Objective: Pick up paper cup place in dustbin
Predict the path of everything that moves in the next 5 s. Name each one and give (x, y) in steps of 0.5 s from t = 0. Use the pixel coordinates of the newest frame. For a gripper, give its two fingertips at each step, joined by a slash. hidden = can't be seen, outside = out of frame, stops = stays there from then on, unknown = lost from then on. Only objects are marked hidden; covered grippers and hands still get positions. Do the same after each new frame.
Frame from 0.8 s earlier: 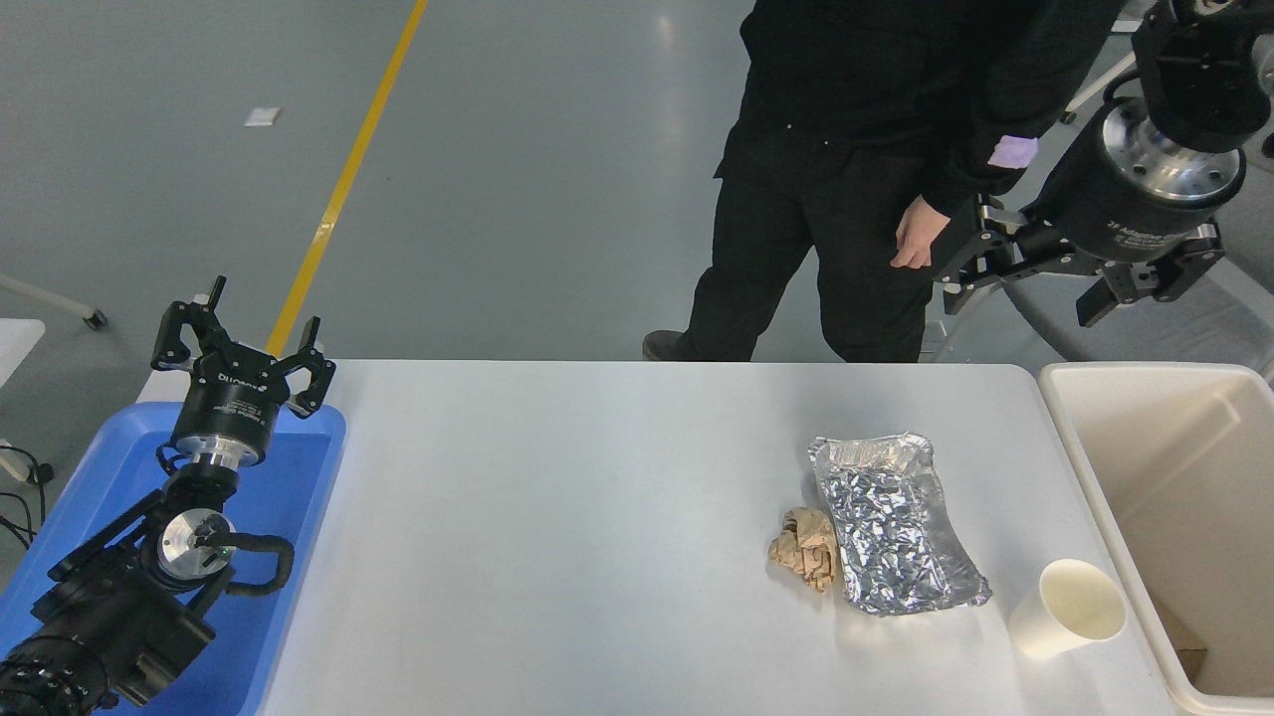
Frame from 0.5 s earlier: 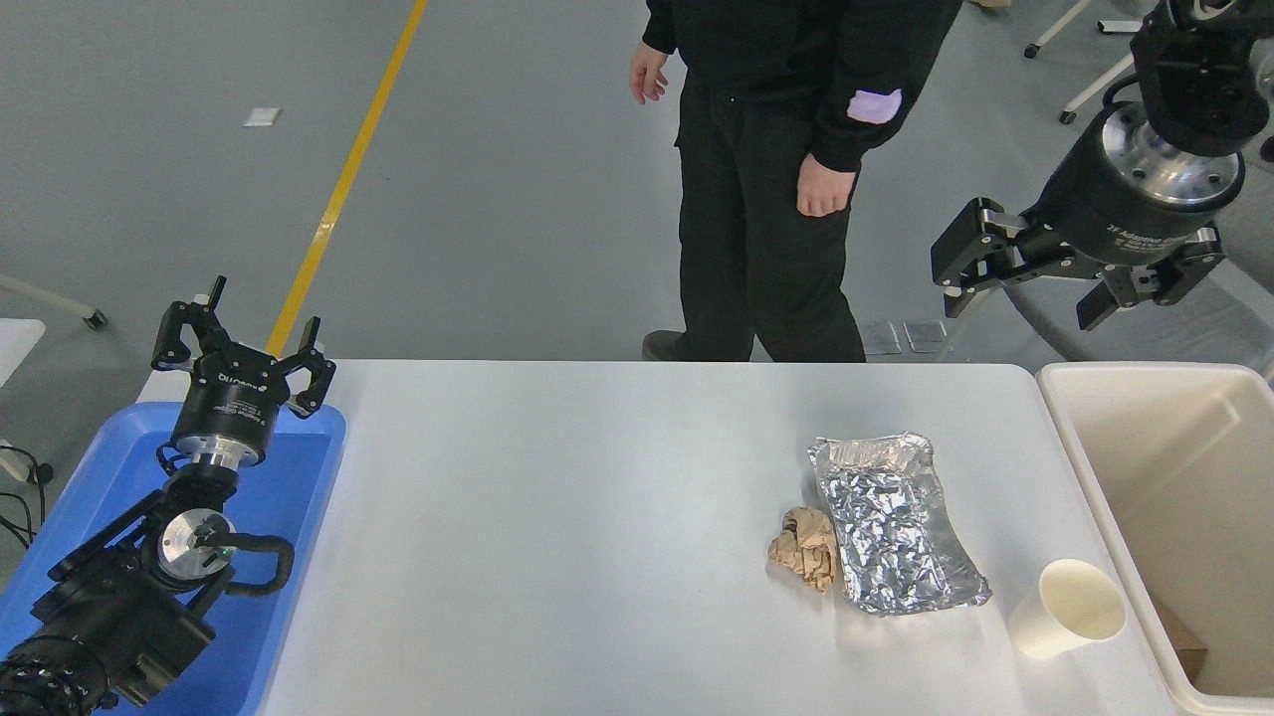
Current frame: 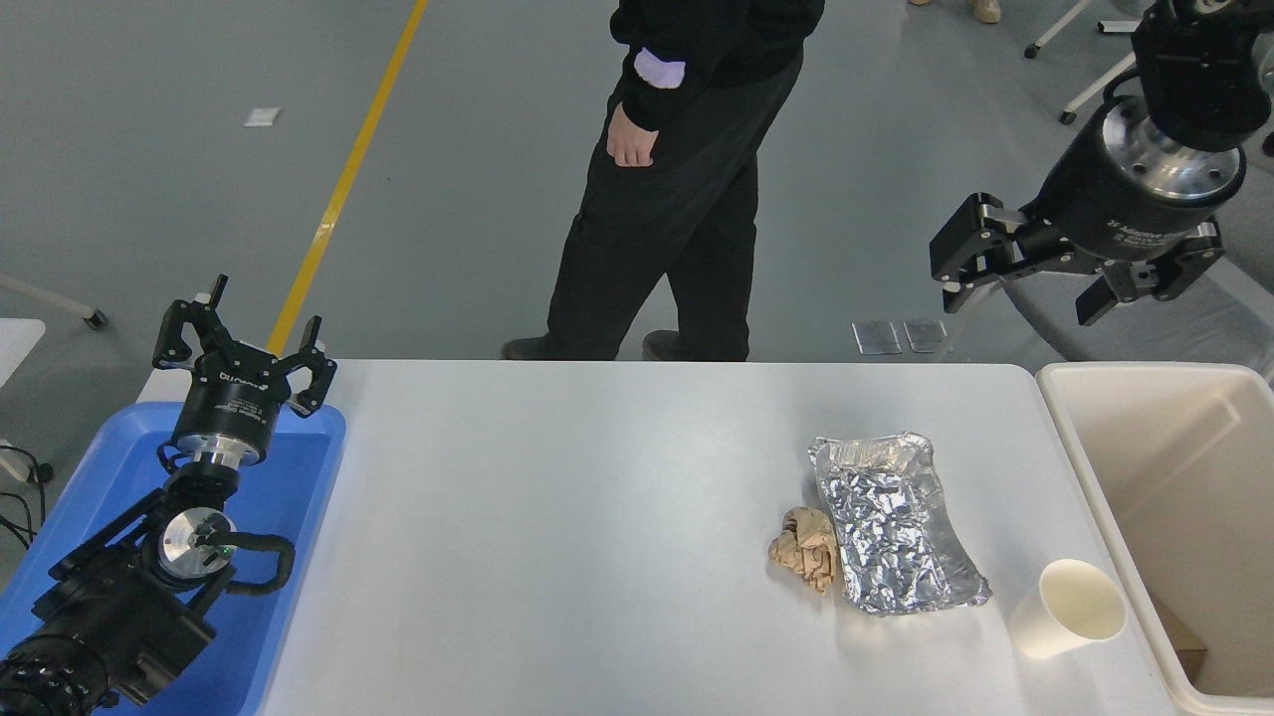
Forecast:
white paper cup: (1067, 609) (1067, 609) (1067, 609) (1067, 609) (1067, 609) (1067, 609) (1070, 608) (1075, 605) (1065, 596) (1048, 505) (1048, 391)
robot's right gripper: (961, 303)/(1085, 314) (963, 306)/(1087, 316) (963, 347)/(1084, 358) (1041, 420)/(1165, 443) (1129, 477)/(1248, 519) (1114, 558)/(1228, 592) (1111, 604)/(1181, 629) (1126, 621)/(1126, 621) (1112, 617)/(1112, 617) (1101, 549)/(1101, 549) (1092, 400)/(1092, 400)

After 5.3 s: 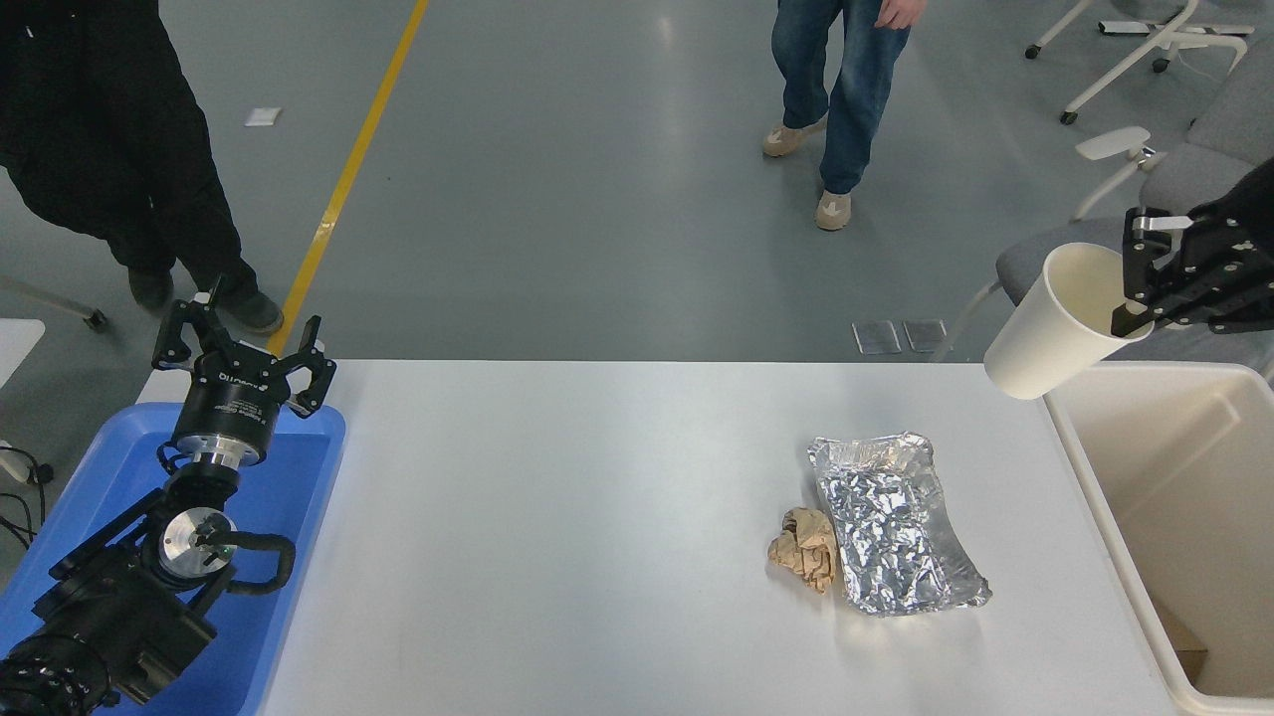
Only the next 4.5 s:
white paper cup: (1063, 320) (1104, 293) (1194, 359) (1242, 415) (1256, 467) (1268, 506) hidden hidden hidden hidden
robot's right gripper: (1124, 335)/(1124, 335) (1175, 304)/(1175, 304) (1270, 372)/(1270, 372) outside outside outside outside outside (1125, 447)/(1218, 502) (1003, 362)/(1111, 388)

